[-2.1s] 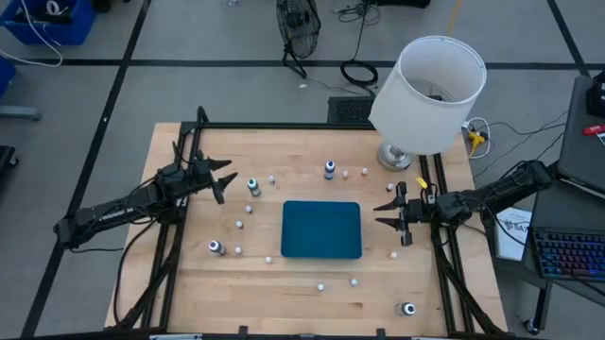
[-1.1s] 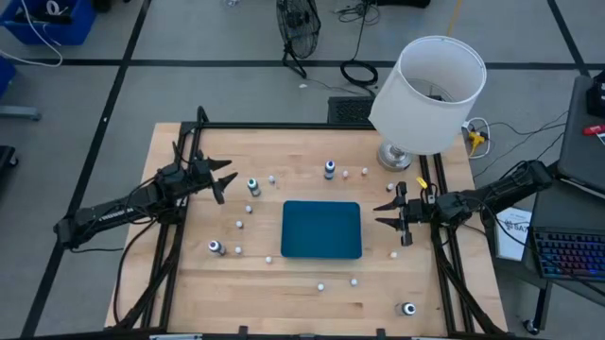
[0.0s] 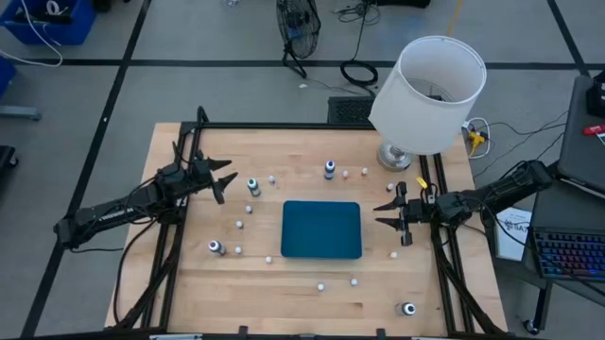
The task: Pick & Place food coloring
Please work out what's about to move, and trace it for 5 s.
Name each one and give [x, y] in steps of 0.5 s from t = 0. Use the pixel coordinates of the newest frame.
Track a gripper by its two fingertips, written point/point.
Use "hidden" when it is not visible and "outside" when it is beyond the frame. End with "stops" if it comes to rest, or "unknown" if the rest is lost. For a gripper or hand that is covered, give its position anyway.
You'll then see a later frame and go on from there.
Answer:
robot's right gripper: [375, 217]/[374, 210] [375, 216]/[375, 209] [377, 207]/[376, 200] [380, 232]/[386, 224] [392, 254]/[401, 245] [392, 255]/[401, 247] [391, 256]/[400, 249] [389, 258]/[397, 250] [390, 255]/[398, 248] [391, 254]/[399, 247] [391, 251]/[395, 247]

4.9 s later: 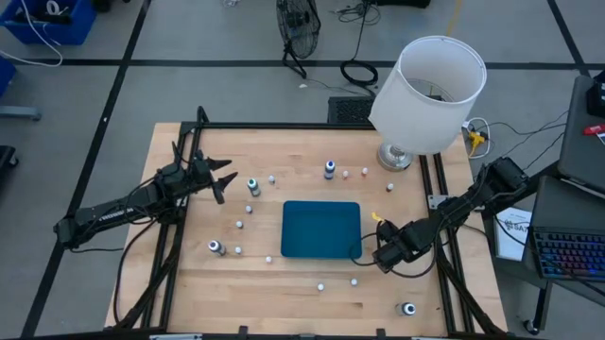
robot's right gripper: [391, 252]/[396, 247] [390, 249]/[392, 247] [363, 235]/[364, 232] [324, 219]/[325, 216] [341, 223]/[341, 220] [347, 221]/[348, 217] [342, 222]/[345, 215] [359, 204]/[363, 198] [392, 186]/[401, 179] [385, 188]/[394, 181] [385, 189]/[395, 182]

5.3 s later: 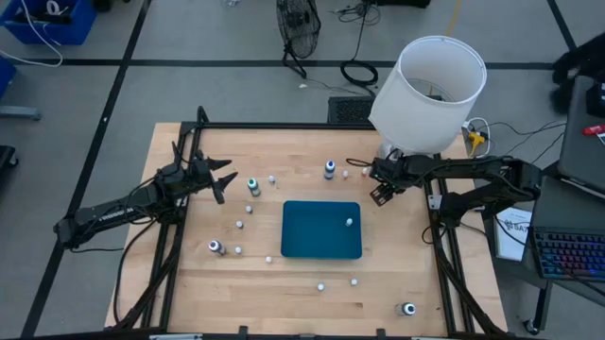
small white cap: hidden hidden hidden hidden [341, 216] hidden hidden hidden hidden hidden [343, 246]
robot's right gripper: [384, 188]/[393, 182] [386, 187]/[391, 183] [384, 183]/[386, 182] [364, 202]/[366, 200] [336, 222]/[337, 219] [334, 249]/[335, 246] [345, 245]/[345, 242] [342, 247]/[344, 241] [341, 247]/[343, 240] [345, 267]/[346, 261] [358, 282]/[358, 282]

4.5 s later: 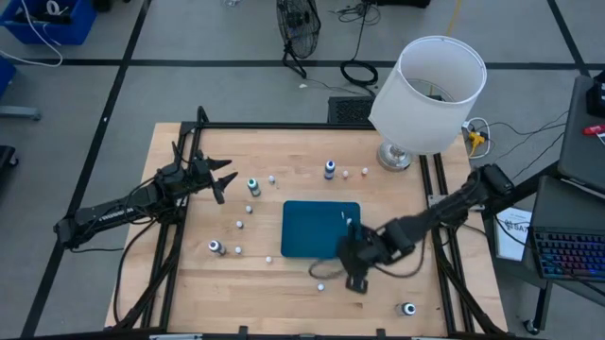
robot's right gripper: [345, 267]/[346, 261] [358, 282]/[358, 282] [362, 284]/[364, 277] [361, 284]/[362, 274] [354, 287]/[355, 276] [353, 288]/[353, 279] [351, 288]/[351, 279] [350, 286]/[351, 280] [347, 286]/[347, 282] [331, 230]/[331, 226] [333, 219]/[333, 215]

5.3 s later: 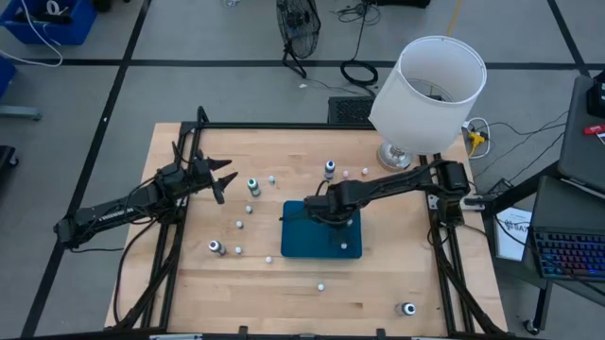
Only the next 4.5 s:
robot's right gripper: [335, 219]/[335, 215] [333, 221]/[333, 216] [329, 217]/[330, 208] [320, 279]/[317, 270] [324, 290]/[320, 279] [324, 294]/[319, 283] [322, 293]/[317, 283] [322, 292]/[320, 286] [321, 292]/[320, 289] [331, 251]/[330, 248]

